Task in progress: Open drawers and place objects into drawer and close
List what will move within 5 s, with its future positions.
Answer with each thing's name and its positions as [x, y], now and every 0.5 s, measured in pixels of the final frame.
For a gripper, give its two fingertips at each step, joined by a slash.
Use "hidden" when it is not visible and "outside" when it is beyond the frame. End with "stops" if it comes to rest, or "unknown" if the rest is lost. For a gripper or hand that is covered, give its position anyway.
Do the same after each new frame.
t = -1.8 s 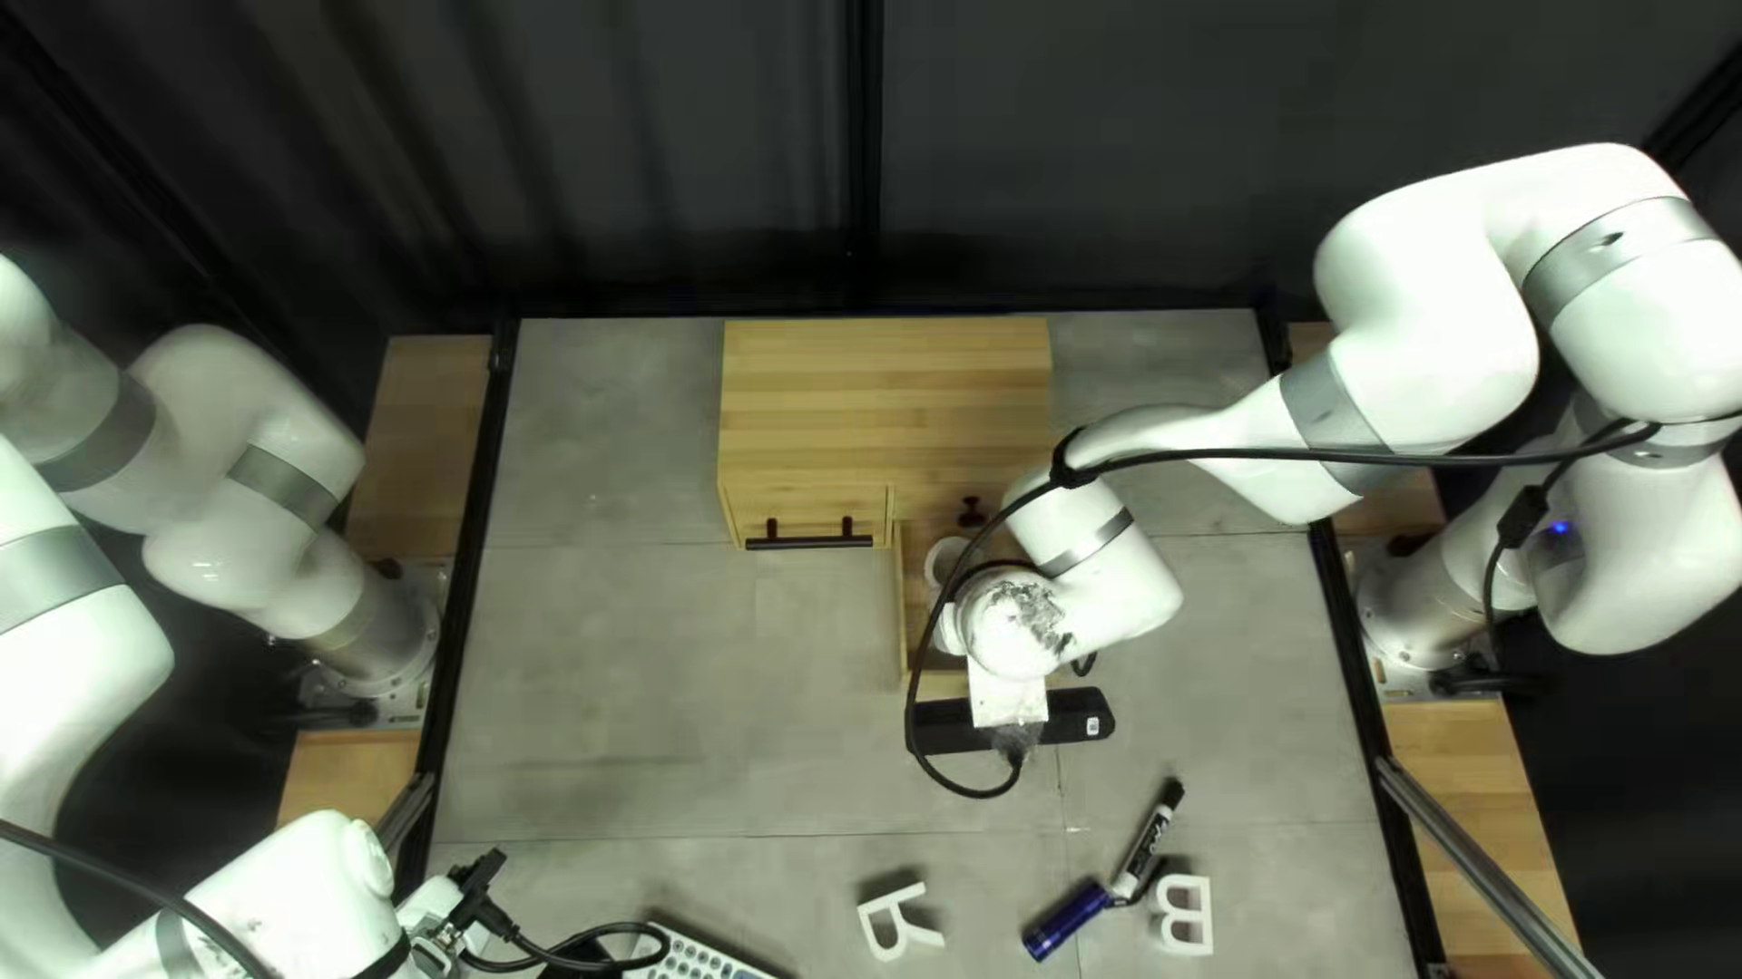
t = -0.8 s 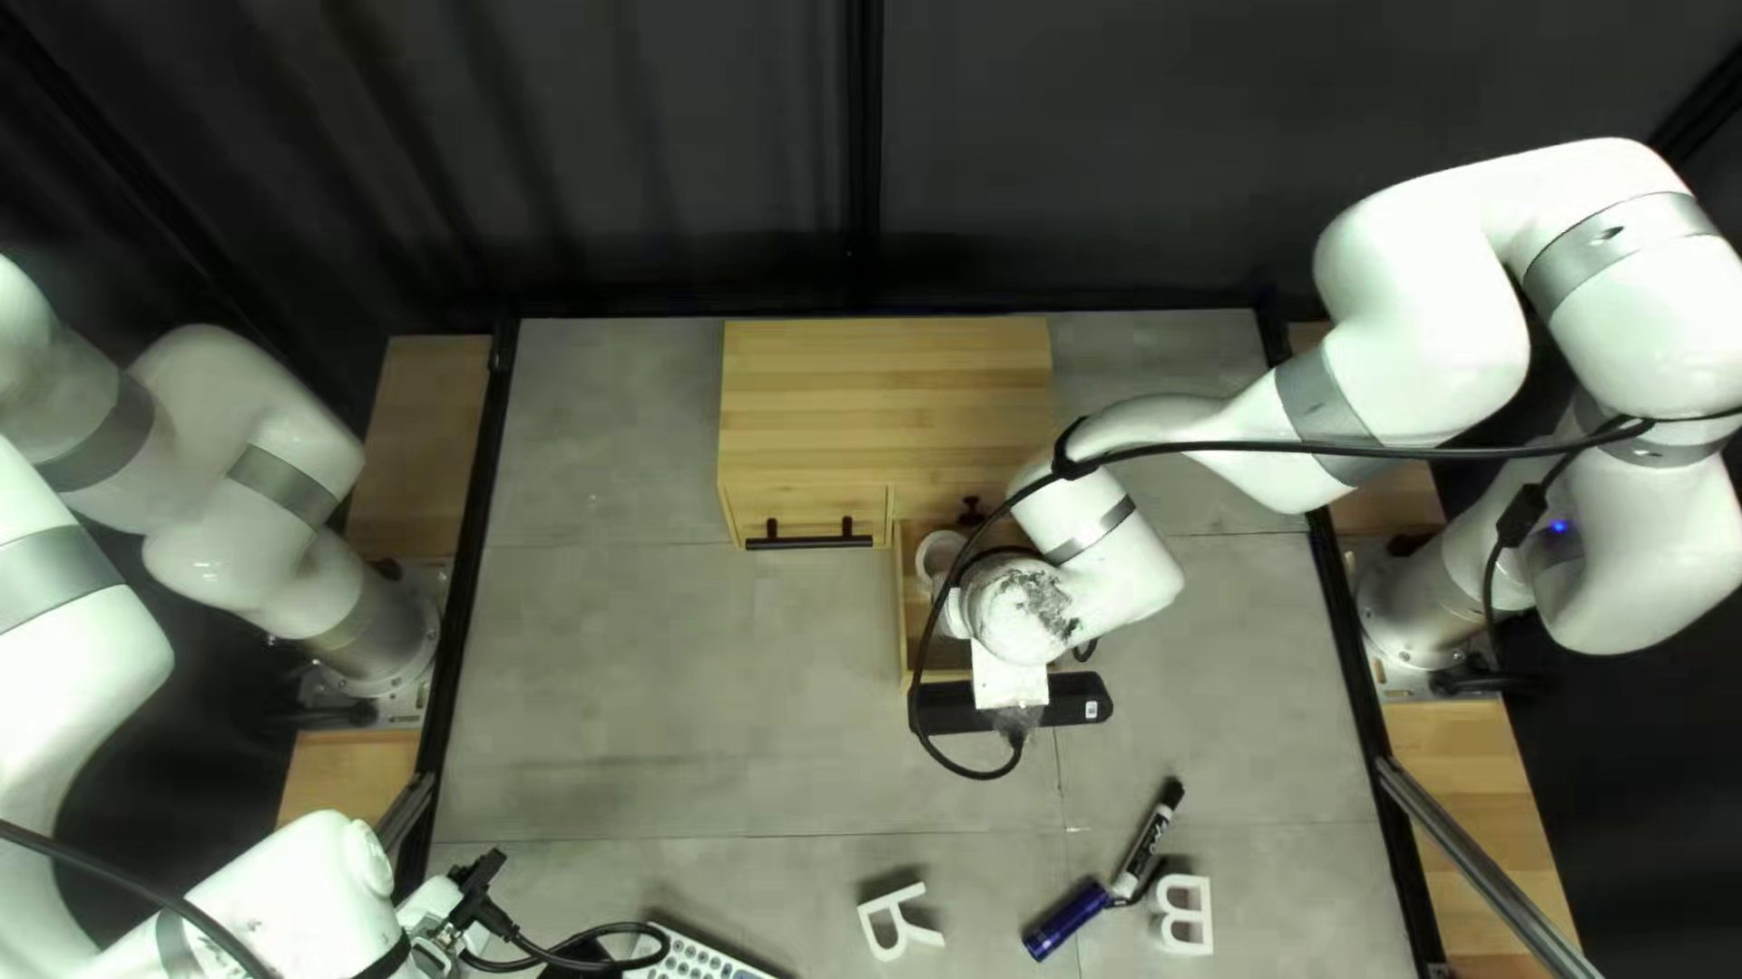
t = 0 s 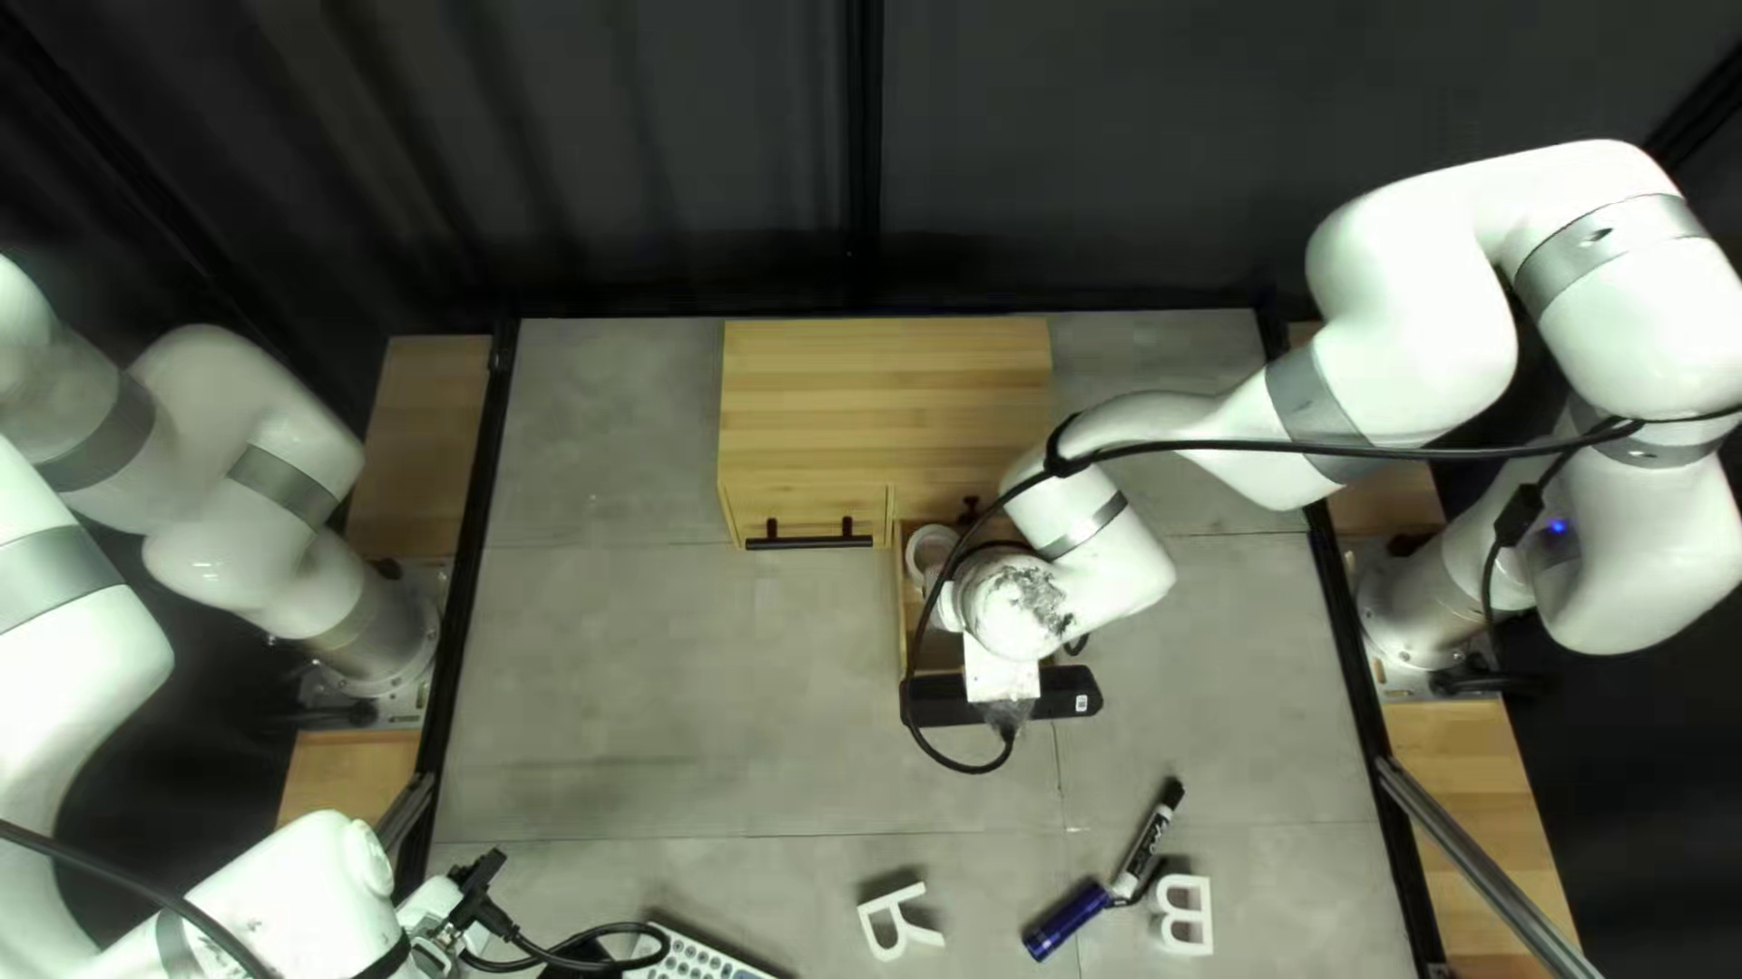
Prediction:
right gripper: [942, 574]/[964, 574] [939, 569]/[961, 569] [935, 569]/[959, 569] [931, 570]/[957, 570] [929, 572]/[957, 572] [933, 574]/[963, 574] [936, 576]/[968, 576] [965, 645]/[1039, 643] [1026, 740]/[1130, 739] [1100, 809]/[1204, 814] [1117, 843]/[1220, 848]

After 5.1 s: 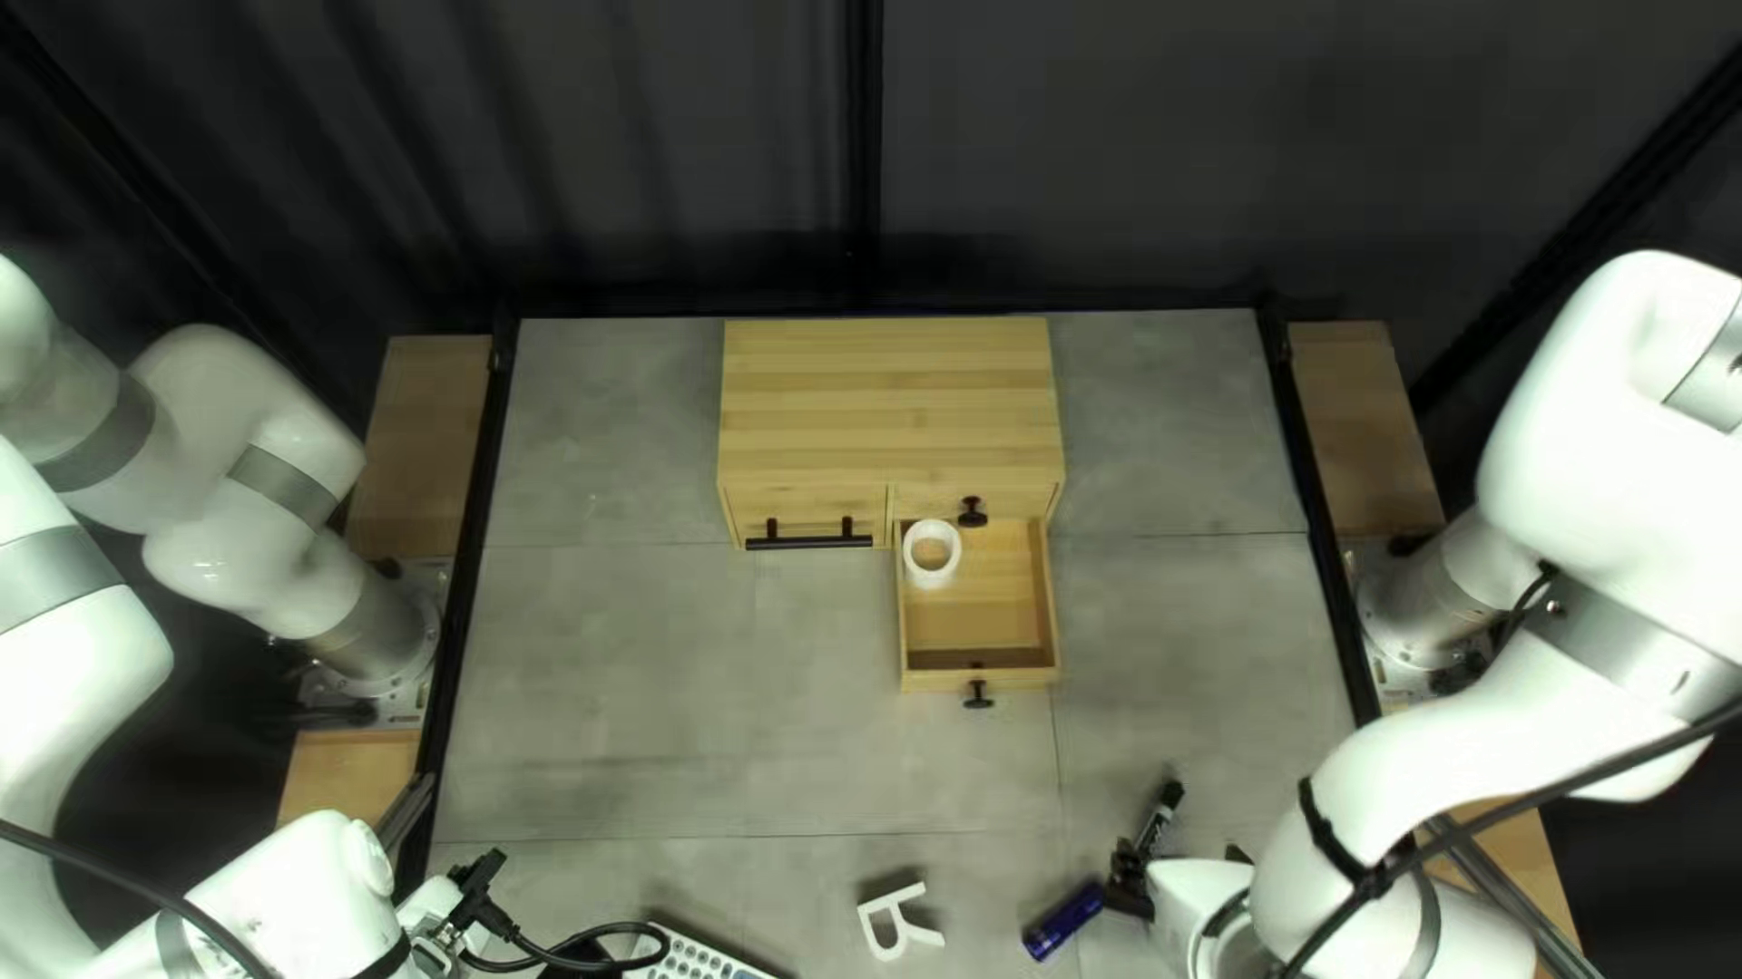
white letter B: hidden [1184, 914] [1184, 914] [1184, 914] [1193, 896] [1142, 756] [1050, 650] [1005, 611] [997, 602] stops
right gripper: [1119, 848]/[1222, 854] [1132, 894]/[1231, 899] [1142, 916]/[1222, 920] [1145, 919]/[1215, 922] [1164, 903]/[1228, 906] [1115, 764]/[1175, 764] [1021, 663]/[1081, 660] [973, 622]/[1032, 620] [965, 613]/[1025, 610] stops

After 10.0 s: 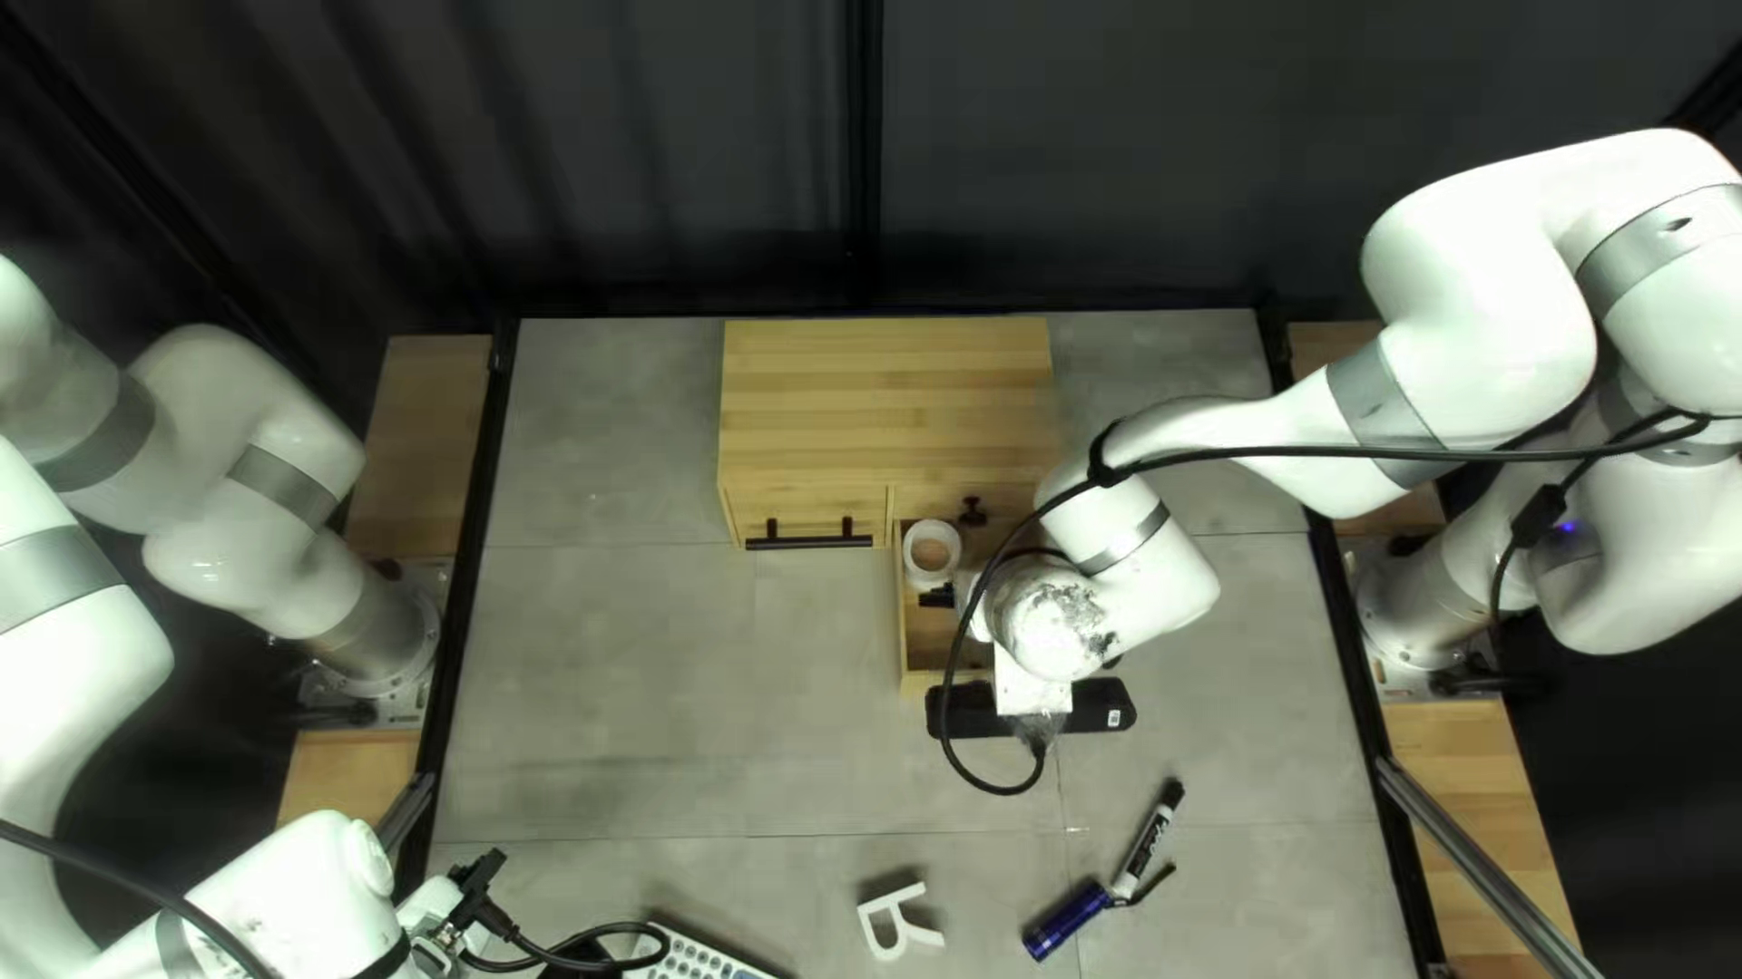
right gripper: [950, 585]/[1037, 582] [974, 593]/[1014, 590] [964, 604]/[980, 604] [951, 607]/[968, 608] [944, 607]/[961, 609] [955, 596]/[971, 599] [956, 591]/[972, 594] [969, 596]/[988, 599] [1009, 702]/[1053, 709] [1058, 781]/[1131, 794] [1093, 817]/[1184, 837]

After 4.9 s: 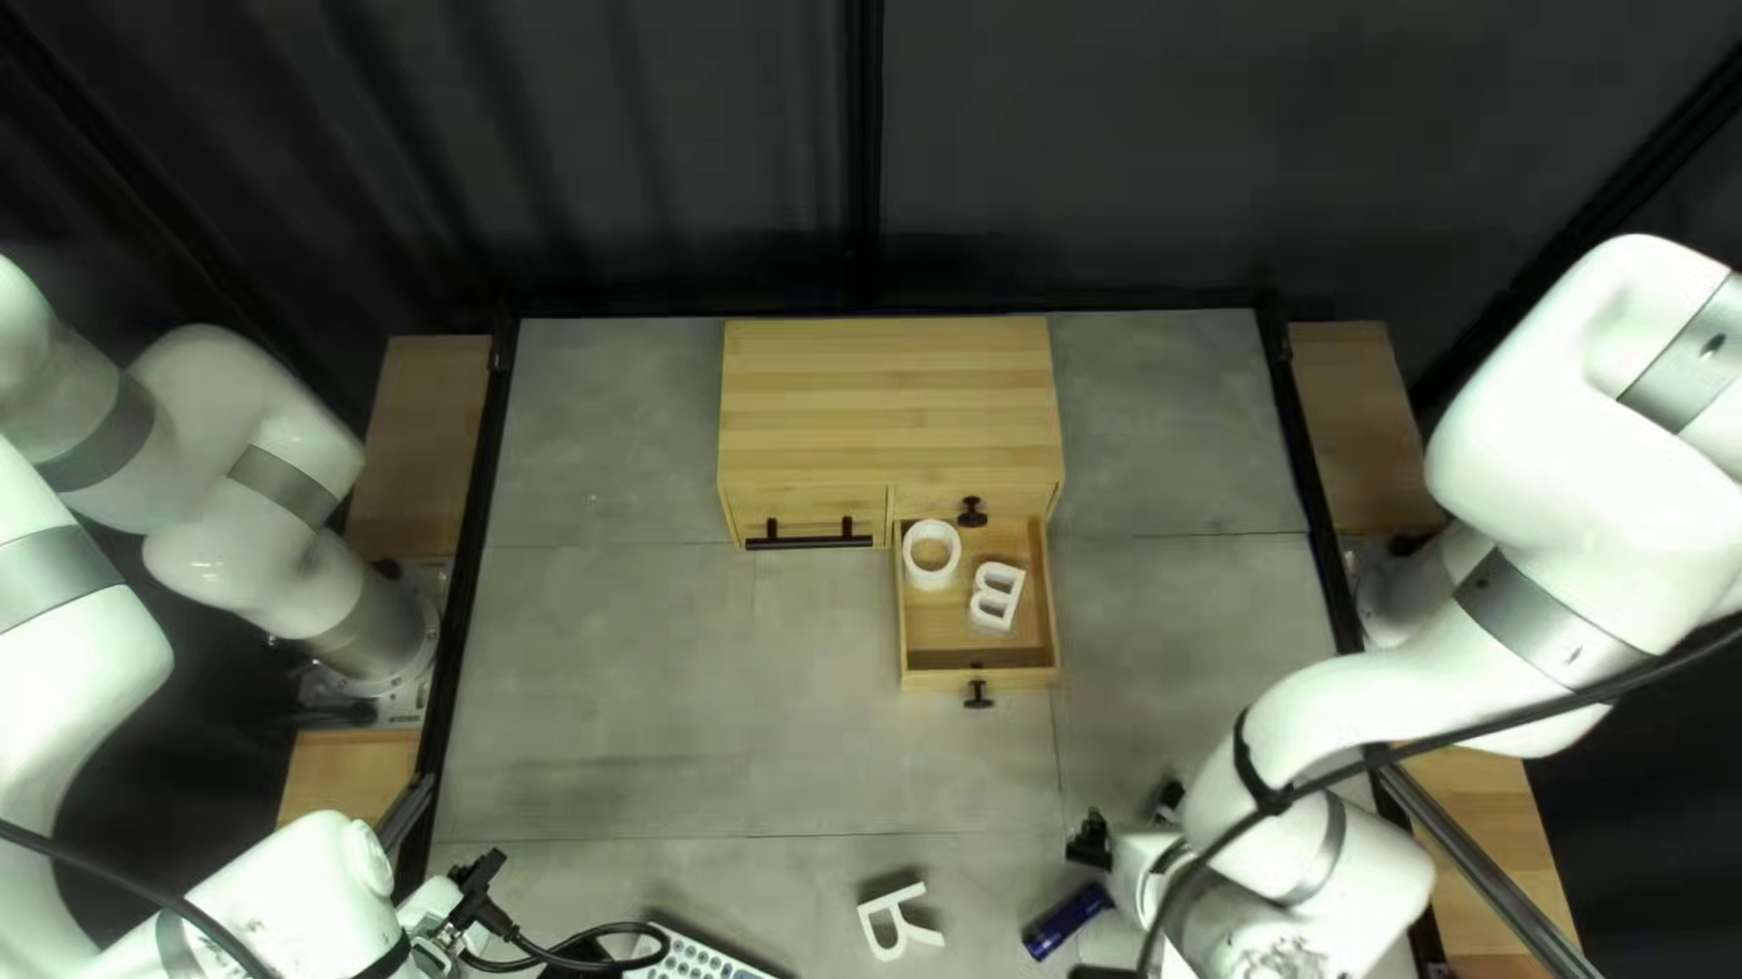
right gripper: [1092, 819]/[1184, 835] [1096, 812]/[1182, 846] [1106, 822]/[1166, 850] [1103, 817]/[1173, 855] [1103, 802]/[1175, 841] [1109, 785]/[1171, 818] [1114, 769]/[1166, 796] [1104, 792]/[1172, 820] [1094, 814]/[1181, 846] [1094, 813]/[1176, 846] [1122, 826]/[1153, 838]

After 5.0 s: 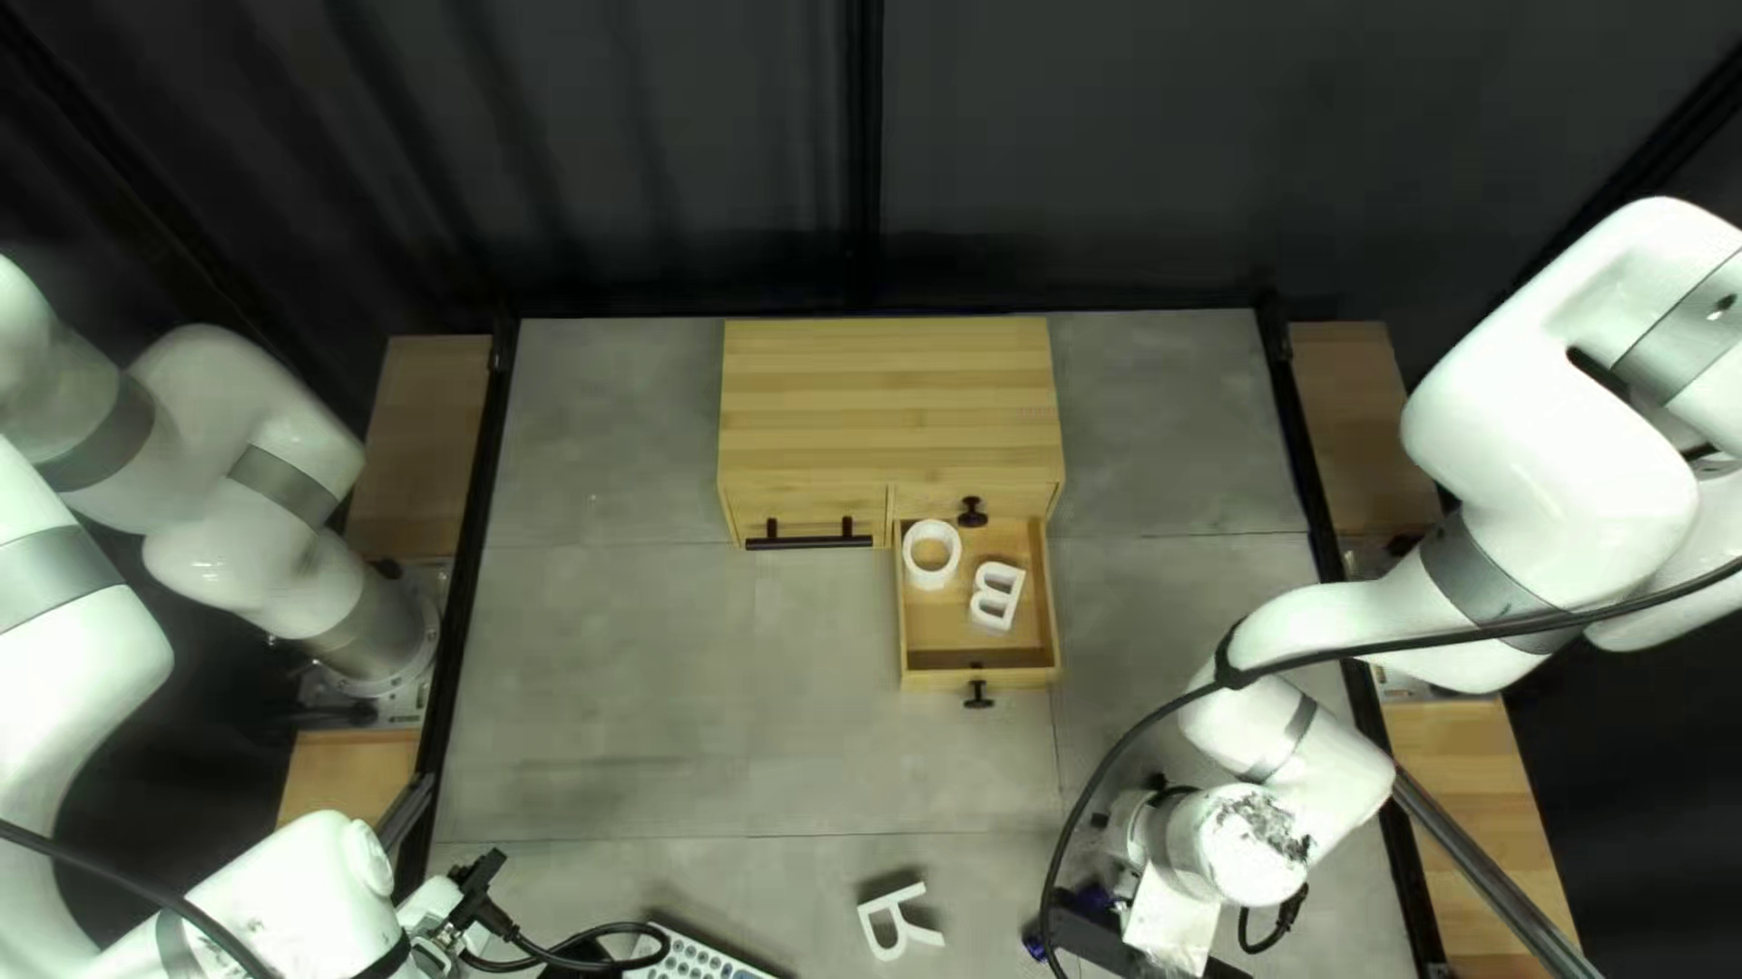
black and white marker: [1140, 838] [1131, 742] [1046, 648] [982, 621] [955, 615] [961, 612] [958, 612] hidden hidden [958, 615] [958, 615]
right gripper: [1124, 827]/[1151, 838] [1117, 736]/[1144, 747] [1032, 643]/[1059, 653] [968, 616]/[996, 624] [942, 606]/[969, 615] [947, 604]/[974, 612] [945, 598]/[972, 609] [938, 590]/[967, 601] [915, 582]/[997, 615] [960, 653]/[1045, 685] [1017, 785]/[1101, 821]

